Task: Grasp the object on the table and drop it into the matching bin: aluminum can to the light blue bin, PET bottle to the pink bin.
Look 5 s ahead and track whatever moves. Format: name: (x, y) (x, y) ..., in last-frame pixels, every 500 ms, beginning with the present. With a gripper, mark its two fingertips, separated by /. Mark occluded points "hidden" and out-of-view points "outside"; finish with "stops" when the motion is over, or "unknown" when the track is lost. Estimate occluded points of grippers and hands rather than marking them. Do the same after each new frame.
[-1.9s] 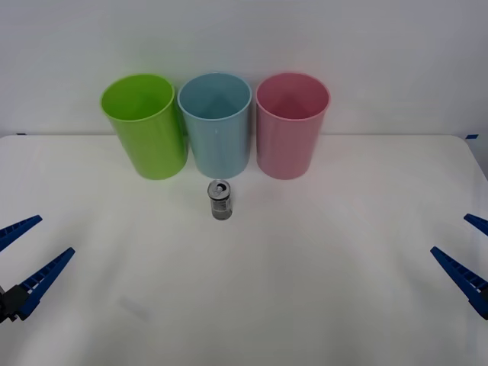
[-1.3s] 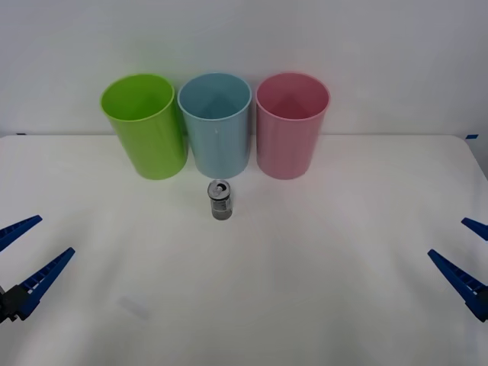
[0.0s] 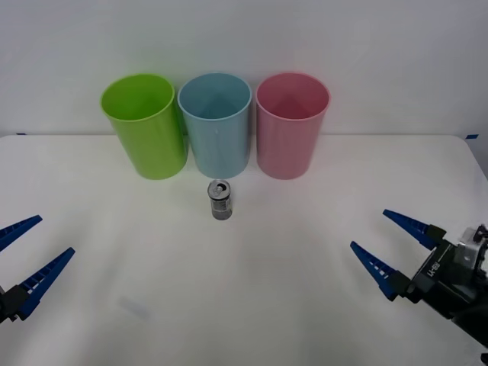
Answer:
robot's right gripper: (357, 242)/(387, 213) (326, 238)/(357, 208) (297, 237)/(326, 208) (270, 229)/(301, 200) (247, 220)/(277, 192) (229, 213)/(259, 187) (214, 210)/(243, 184) (203, 208)/(233, 181) (206, 204)/(227, 185) (214, 194)/(215, 193) (211, 192)/(213, 190)

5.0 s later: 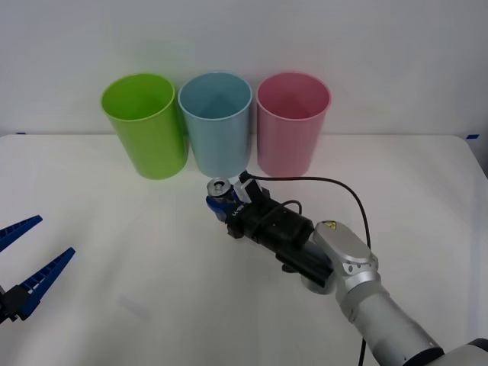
black and silver aluminum can: (220, 198) (234, 192) (244, 179) (243, 152) (236, 116) (228, 81) (220, 61) (215, 55) (212, 66) hidden hidden
robot's right gripper: (211, 192)/(213, 190) (223, 184)/(225, 183) (235, 169)/(237, 168) (232, 139)/(234, 138) (224, 100)/(227, 99) (217, 64)/(220, 64) (209, 45)/(212, 44) (202, 38)/(205, 37) (200, 37)/(210, 36) (182, 42)/(229, 36) (183, 56)/(232, 47)

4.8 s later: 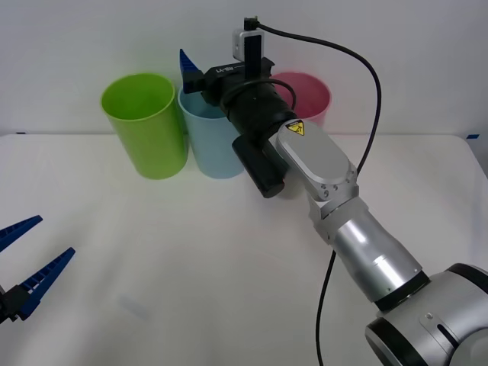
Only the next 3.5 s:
robot's right gripper: (182, 48)/(231, 42) (191, 77)/(239, 63) (215, 121)/(261, 98) (252, 157)/(294, 127) (291, 202)/(326, 165) (331, 229)/(364, 188) (361, 249)/(395, 209) (376, 268)/(409, 228)

